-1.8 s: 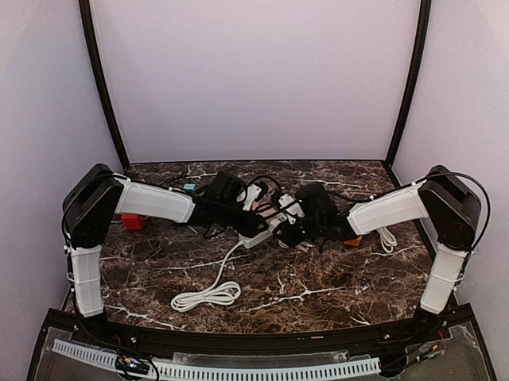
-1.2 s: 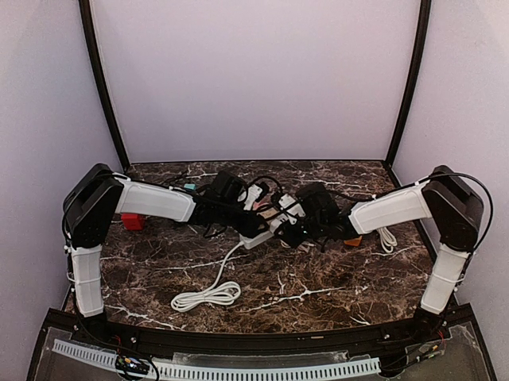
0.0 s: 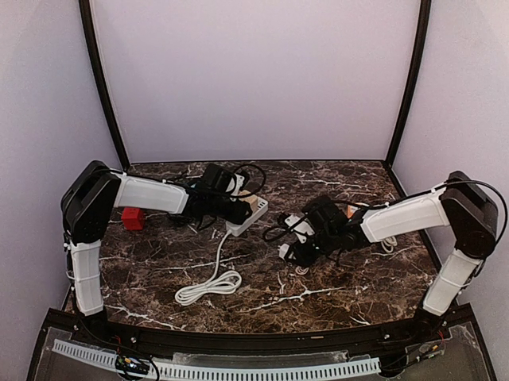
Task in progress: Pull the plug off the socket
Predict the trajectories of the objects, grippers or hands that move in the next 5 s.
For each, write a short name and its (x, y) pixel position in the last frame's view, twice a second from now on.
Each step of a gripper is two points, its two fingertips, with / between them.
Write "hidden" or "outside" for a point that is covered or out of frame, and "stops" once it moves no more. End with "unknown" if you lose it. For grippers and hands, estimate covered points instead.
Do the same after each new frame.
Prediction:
white charger with thin cable: (285, 252) (285, 232) (279, 216) (272, 210) (267, 206) (263, 204) (220, 168) (207, 169) (213, 184) (236, 183) (244, 182)
robot's left gripper: (234, 207)/(248, 213) (222, 197)/(247, 207) (225, 203)/(248, 205) (256, 210)/(270, 205) (266, 209)/(274, 204) (264, 205)/(271, 202) (203, 157)/(214, 154) (200, 168)/(211, 170) (209, 183)/(219, 185) (211, 175)/(230, 178) (191, 184)/(215, 184)
robot's right gripper: (286, 258)/(292, 253) (285, 238)/(290, 233) (281, 211)/(287, 206) (268, 216)/(274, 210) (265, 215)/(271, 208) (260, 217)/(277, 199) (275, 212)/(299, 189) (278, 218)/(301, 195) (277, 221)/(300, 198) (275, 224)/(298, 203) (274, 227)/(297, 207)

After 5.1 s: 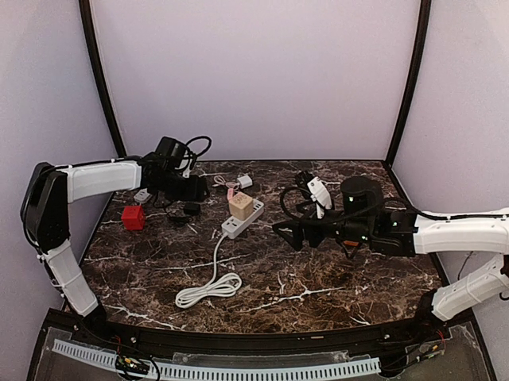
white power strip: (243, 219) (243, 219) (253, 222) (269, 225) (273, 226) stops
beige cube adapter: (241, 206) (241, 206) (251, 207) (266, 209) (270, 210) stops
pink square plug: (231, 196) (231, 196) hidden hidden (251, 214) (251, 214) (252, 214) (253, 214) (253, 215) (253, 216) (254, 219)
robot's left gripper: (189, 195)/(209, 195) (201, 239)/(210, 241) (224, 250)/(231, 252) (274, 258)/(282, 261) (257, 223)/(276, 234) (240, 204)/(252, 223) (242, 203)/(248, 222) (245, 210)/(250, 226) (248, 204)/(254, 223) (247, 212)/(251, 220) (251, 221)/(254, 228)
robot's right gripper: (274, 227)/(297, 207) (277, 227)/(300, 208) (294, 210)/(319, 198) (304, 207)/(328, 196) (300, 219)/(323, 209) (291, 217)/(313, 208) (292, 214)/(313, 205) (292, 213)/(314, 204) (292, 213)/(314, 204) (292, 214)/(313, 205) (285, 217)/(307, 209)

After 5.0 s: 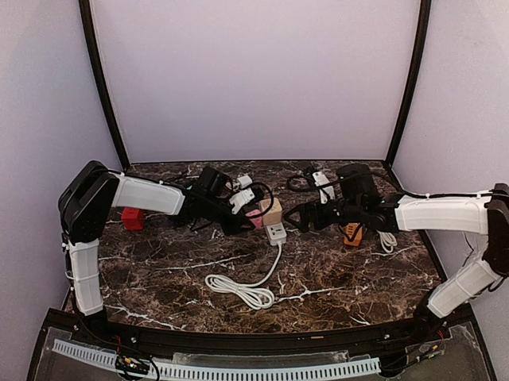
white power strip: (274, 227) (272, 228) (271, 239) (270, 241) (270, 241) (268, 239) (264, 239) (261, 241) (256, 241) (256, 238) (258, 235)
beige cube adapter: (271, 212) (270, 213) (268, 224) (268, 226) (266, 225) (264, 223) (261, 222) (258, 224) (255, 224) (255, 222) (256, 219)
pink square plug: (254, 219) (253, 223) (252, 235) (251, 237) (251, 237) (249, 236) (246, 236) (243, 238) (239, 237) stops
robot's left gripper: (250, 221)/(254, 228) (252, 222)/(254, 225) (249, 236)/(251, 240) (249, 237)/(251, 241) (249, 238)/(251, 241) (247, 236)/(250, 239) (244, 237)/(246, 240) (240, 238)/(242, 242) (233, 237)/(235, 241) (237, 236)/(239, 240) (240, 234)/(242, 238)
robot's right gripper: (285, 217)/(307, 208) (279, 215)/(300, 210) (275, 215)/(293, 212) (268, 224)/(284, 225) (263, 232)/(279, 232) (259, 227)/(275, 228) (257, 227)/(273, 227) (256, 229)/(271, 229) (254, 229)/(268, 229) (253, 228)/(268, 227) (252, 225)/(268, 224)

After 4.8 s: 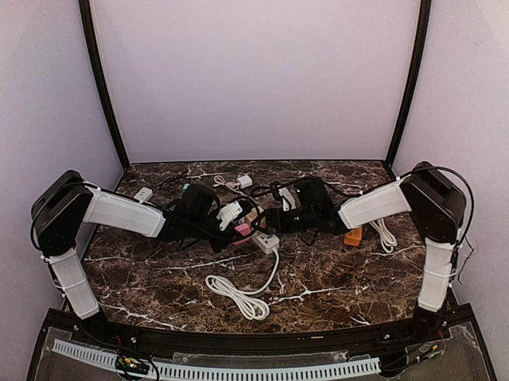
pink square plug: (241, 233) (240, 233) (236, 235) (229, 242) (224, 230) (226, 226) (228, 219) (229, 211) stops
robot's left gripper: (240, 234)/(242, 238) (240, 233)/(242, 236) (233, 234)/(235, 237) (228, 241)/(230, 244) (222, 232)/(224, 235) (223, 223)/(225, 227) (226, 219)/(227, 223) (229, 211)/(229, 215) (231, 206)/(230, 210) (230, 209)/(230, 213) (229, 210)/(228, 215)
robot's right gripper: (252, 225)/(268, 225) (253, 221)/(268, 220) (249, 223)/(264, 221) (253, 218)/(268, 216) (255, 209)/(275, 205) (266, 196)/(281, 187) (256, 220)/(267, 206) (247, 206)/(253, 194) (239, 191)/(243, 180) (235, 191)/(238, 181) (237, 193)/(240, 187)

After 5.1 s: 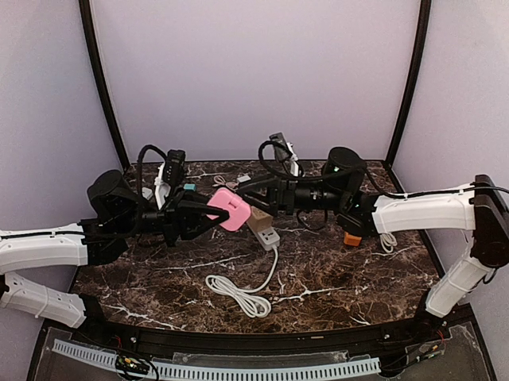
pink square plug: (229, 209) (227, 216) (229, 228) (231, 229) (232, 230) (234, 230) (233, 231) (232, 231) (232, 228) (226, 203) (230, 206)
robot's left gripper: (229, 209)/(228, 214) (225, 219)/(224, 223) (228, 228)/(228, 232) (231, 229)/(231, 233) (232, 230)/(232, 234) (233, 229)/(233, 233) (231, 229)/(232, 232) (231, 228)/(232, 232) (231, 227)/(232, 230) (225, 204)/(226, 207) (230, 206)/(231, 209)
robot's right gripper: (237, 194)/(239, 188) (265, 183)/(269, 176) (258, 218)/(254, 212) (249, 225)/(245, 219) (242, 225)/(239, 219) (237, 229)/(236, 224) (232, 230)/(233, 225) (231, 231)/(231, 226) (233, 231)/(231, 225) (255, 236)/(253, 234) (254, 204)/(250, 200)

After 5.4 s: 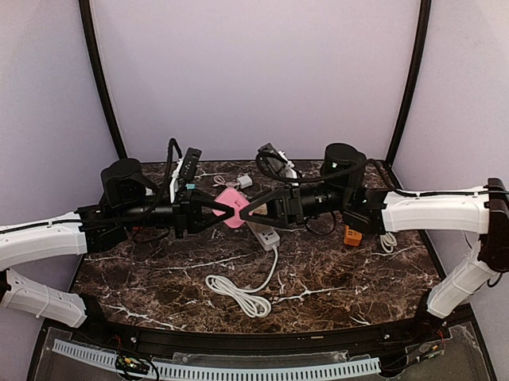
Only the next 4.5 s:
pink square plug: (232, 208) (235, 210) (233, 210) (235, 211) (238, 212) (241, 212) (244, 211) (246, 210) (246, 215) (217, 190)
robot's left gripper: (232, 207)/(232, 209) (233, 208)/(233, 211) (232, 209)/(232, 211) (232, 208)/(233, 214) (230, 203)/(233, 217) (234, 211)/(234, 217) (237, 215)/(237, 218) (238, 213)/(238, 215) (238, 216)/(238, 218) (214, 196)/(216, 198)
robot's right gripper: (240, 216)/(237, 213) (233, 224)/(232, 222) (242, 217)/(241, 215) (243, 217)/(242, 216) (250, 218)/(249, 217) (251, 218)/(250, 218) (255, 215)/(252, 212) (256, 201)/(250, 200) (247, 218)/(242, 217) (263, 221)/(261, 223)

